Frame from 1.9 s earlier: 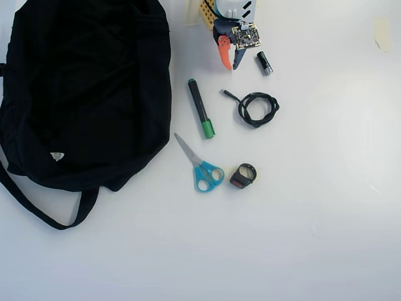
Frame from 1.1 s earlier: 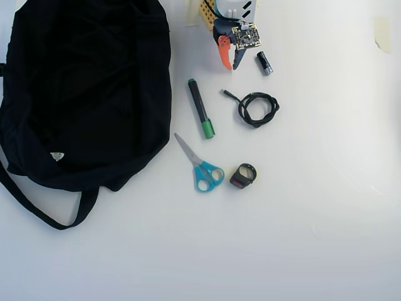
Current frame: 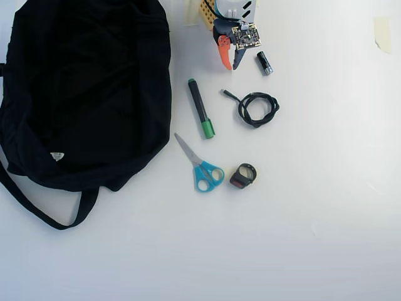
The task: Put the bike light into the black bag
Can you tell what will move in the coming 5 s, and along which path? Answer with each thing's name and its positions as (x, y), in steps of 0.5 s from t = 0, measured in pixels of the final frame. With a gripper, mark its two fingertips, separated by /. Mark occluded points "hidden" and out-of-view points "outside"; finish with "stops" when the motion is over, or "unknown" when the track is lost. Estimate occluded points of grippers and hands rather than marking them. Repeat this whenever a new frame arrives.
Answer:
gripper: (230, 71)/(230, 71) (230, 71)/(230, 71) (230, 71)/(230, 71) (231, 72)/(231, 72) (245, 88)/(245, 88) (276, 117)/(277, 117) (256, 167)/(256, 167) (250, 182)/(251, 182) (255, 176)/(255, 176) (248, 156)/(248, 156) (248, 158)/(248, 158)

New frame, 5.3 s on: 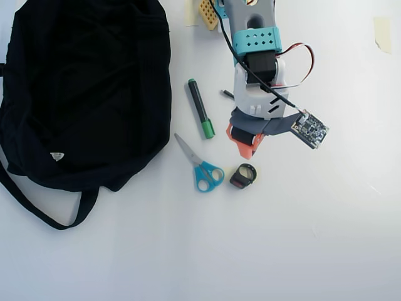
gripper: (251, 168)/(251, 168) (253, 182)/(253, 182) (257, 185)/(275, 188) (256, 181)/(283, 186) (251, 176)/(277, 181) (249, 180)/(275, 184) (250, 183)/(277, 187) (250, 184)/(276, 189) (250, 187)/(275, 191) (249, 186)/(274, 191) (248, 187)/(253, 187)

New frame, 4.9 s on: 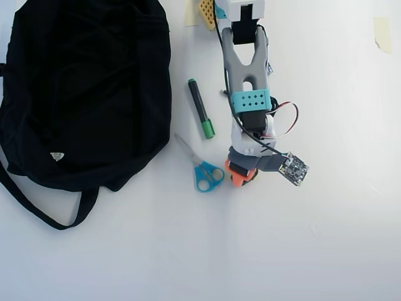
black bike light with strap: (244, 174) (250, 172) (260, 164) (268, 141) (254, 102) (218, 70) (175, 66) (119, 52) (99, 34) (107, 51) (107, 51)
gripper: (248, 186)/(255, 188) (248, 187)/(252, 187) (255, 173)/(260, 175) (263, 160)/(269, 161) (242, 115)/(247, 117) (220, 84)/(224, 87) (159, 76)/(161, 79) (105, 58)/(104, 61) (80, 34)/(75, 41) (132, 50)/(137, 53) (248, 69)/(248, 69)

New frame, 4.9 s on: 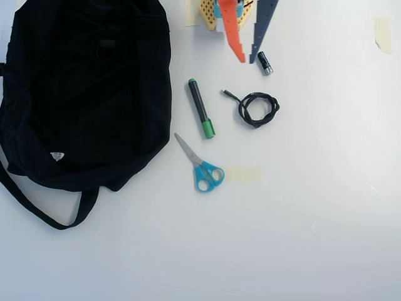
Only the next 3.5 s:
gripper: (247, 68)/(247, 68) (238, 82)/(238, 82) (229, 79)/(229, 79) (227, 76)/(227, 76) (227, 72)/(227, 72) stops

